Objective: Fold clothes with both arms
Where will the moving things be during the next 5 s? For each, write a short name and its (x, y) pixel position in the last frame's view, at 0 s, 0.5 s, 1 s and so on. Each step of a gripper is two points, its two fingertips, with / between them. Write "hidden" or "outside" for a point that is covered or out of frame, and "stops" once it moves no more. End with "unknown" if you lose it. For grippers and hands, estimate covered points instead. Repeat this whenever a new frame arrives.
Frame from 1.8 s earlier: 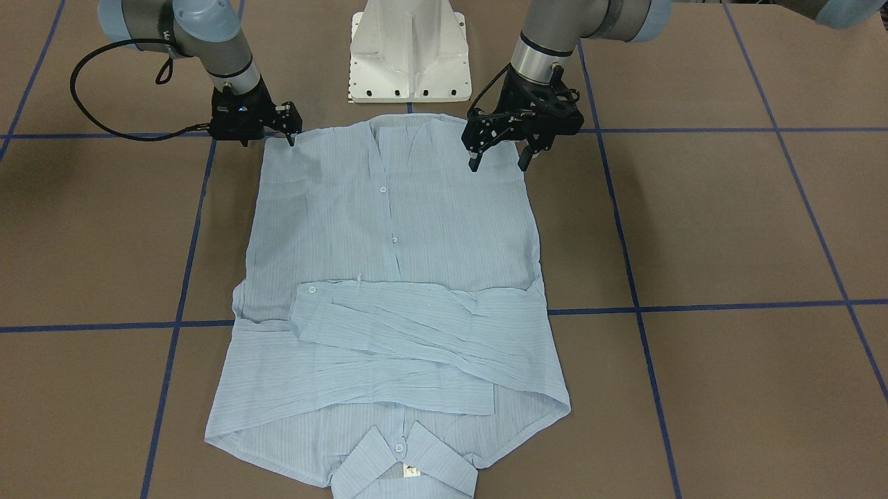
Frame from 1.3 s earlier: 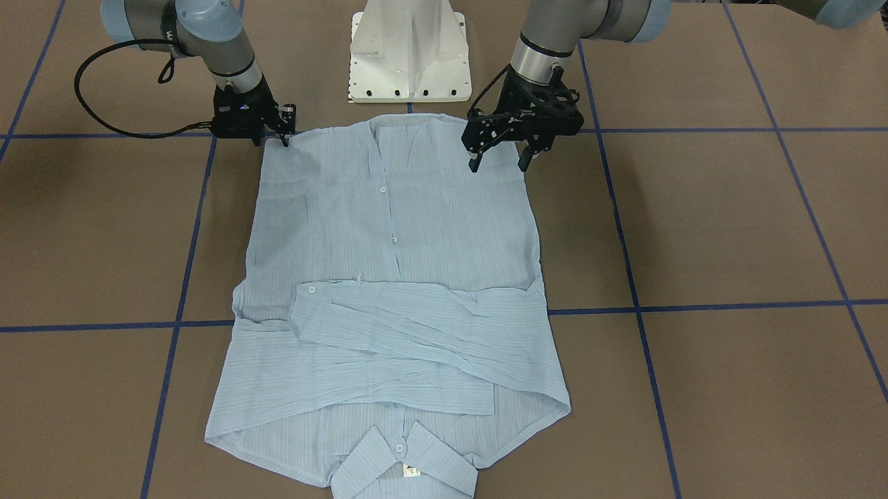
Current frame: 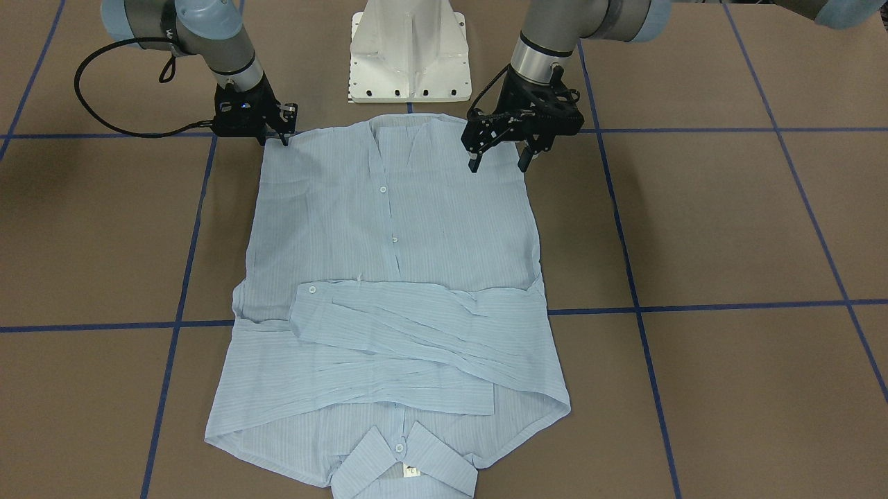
robot's left gripper: (518, 171)/(473, 171) (518, 171)/(472, 170) (517, 171)/(472, 171) (517, 171)/(472, 171) (517, 171)/(472, 171) (518, 172)/(473, 173) (522, 170)/(478, 171) (521, 147)/(480, 151) (526, 140)/(490, 145) (519, 141)/(498, 144) (517, 139)/(501, 141)

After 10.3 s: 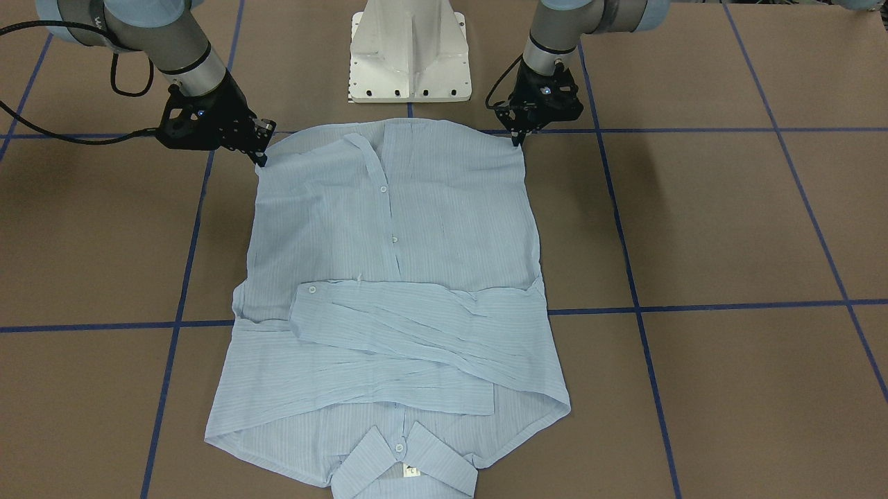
light blue button-up shirt: (393, 312) (392, 315) (392, 317) (391, 320) (391, 332) (391, 346) (391, 358) (393, 366) stops
robot's left gripper: (516, 145)/(515, 145) (521, 149)/(520, 149) (525, 153)/(524, 153) (533, 161)/(532, 161) (534, 169)/(533, 169) (548, 189)/(548, 189) (567, 253)/(567, 253) (594, 322)/(594, 322) (586, 359)/(586, 359) (587, 375)/(586, 375) (588, 387)/(588, 387)
robot's right gripper: (263, 164)/(263, 164) (253, 169)/(253, 169) (244, 172)/(244, 172) (243, 180)/(243, 180) (237, 204)/(236, 204) (207, 247)/(207, 247) (196, 299)/(196, 299) (205, 342)/(204, 342) (206, 370)/(206, 370) (209, 393)/(209, 393) (214, 409)/(214, 409)

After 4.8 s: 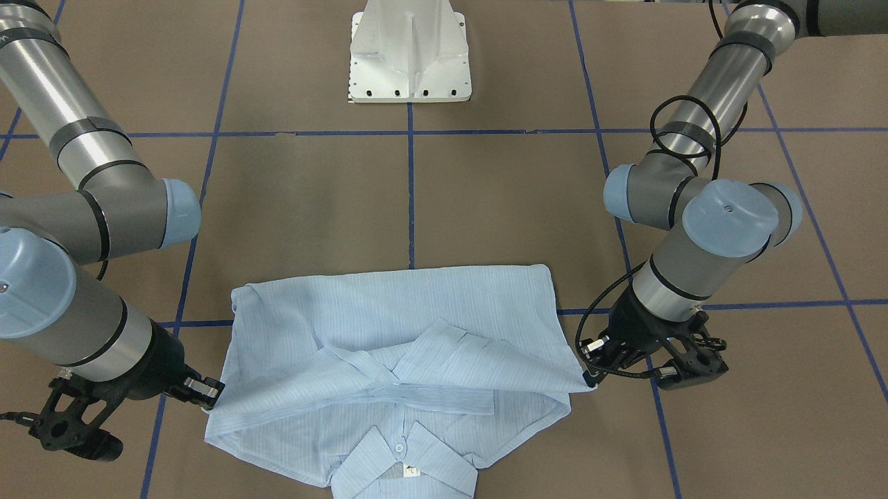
light blue button-up shirt: (394, 371) (393, 373) (393, 374) (393, 374) (393, 374) (393, 374) (393, 374) (393, 374) (386, 370) (379, 366) (341, 321)
robot's left gripper: (588, 381)/(588, 381) (589, 391)/(588, 391) (604, 386)/(573, 394) (620, 369)/(574, 378) (621, 366)/(575, 375) (620, 366)/(574, 375) (619, 366)/(573, 374) (619, 366)/(573, 374) (619, 366)/(573, 375) (619, 366)/(572, 373) (623, 360)/(576, 366)
robot's right gripper: (212, 402)/(212, 402) (215, 413)/(214, 413) (224, 416)/(186, 407) (239, 355)/(186, 353) (271, 320)/(222, 321) (272, 313)/(238, 314) (248, 312)/(243, 313) (242, 311)/(241, 311) (245, 307)/(245, 307) (231, 270)/(231, 270) (200, 224)/(200, 224)

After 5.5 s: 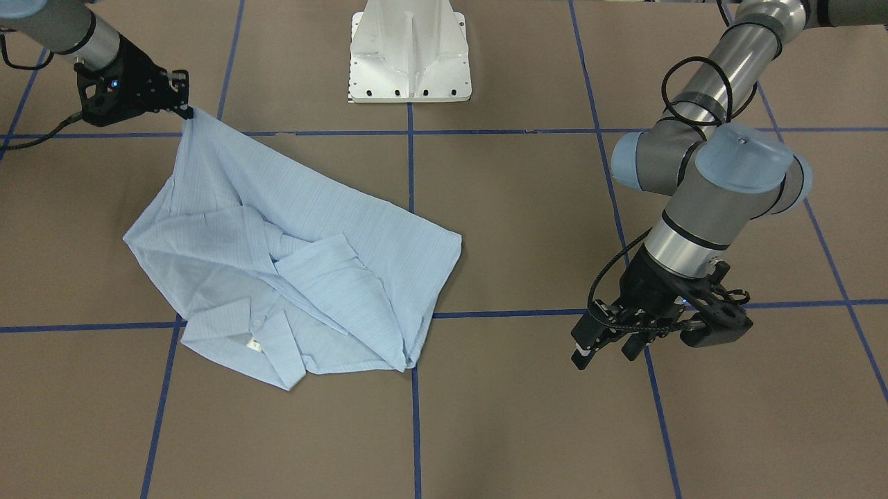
light blue button-up shirt: (291, 261) (285, 239) (278, 218) (271, 196) stops
robot's left gripper: (624, 358)/(578, 365) (614, 347)/(569, 353) (575, 322)/(529, 324) (497, 259)/(456, 260) (448, 227)/(411, 225) (431, 235)/(401, 235) (428, 231)/(400, 230) (430, 228)/(404, 228) (429, 228)/(408, 227) (426, 223)/(405, 222) (416, 215)/(411, 215)
robot's right gripper: (192, 116)/(192, 116) (220, 40)/(220, 40) (262, 47)/(240, 60) (249, 96)/(210, 117) (229, 121)/(187, 142) (230, 126)/(188, 147) stops

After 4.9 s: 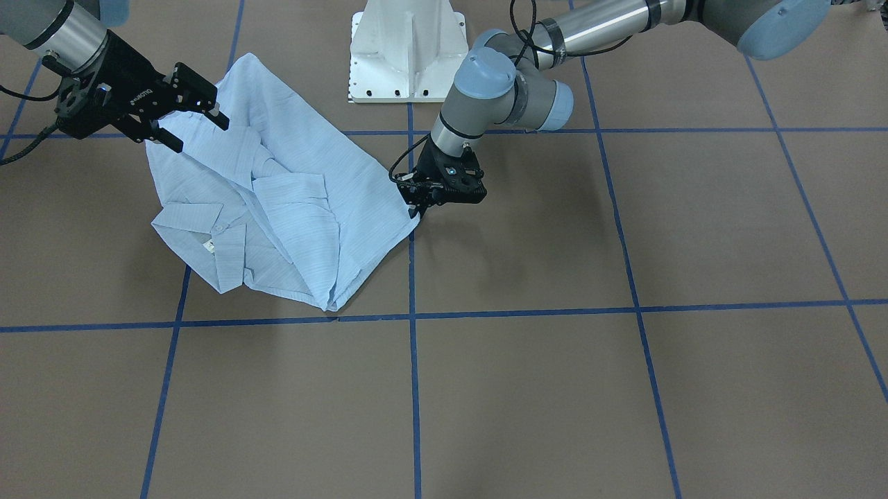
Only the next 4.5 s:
light blue button-up shirt: (271, 194) (303, 216) (336, 238) (360, 258) (372, 275) (385, 293) stops
robot's left gripper: (420, 216)/(406, 215) (421, 212)/(421, 212) (465, 274)/(464, 274) (489, 378)/(489, 378) (467, 412)/(467, 412) (478, 414)/(455, 414) (512, 400)/(458, 395) (572, 326)/(524, 316) (603, 251)/(554, 240) (602, 234)/(553, 224)
robot's right gripper: (227, 128)/(185, 149) (225, 130)/(182, 151) (222, 133)/(179, 153) (218, 137)/(175, 156) (216, 145)/(172, 164) (220, 151)/(176, 171) (243, 149)/(198, 171) (282, 157)/(236, 175) (351, 167)/(303, 178) (380, 175)/(334, 186)

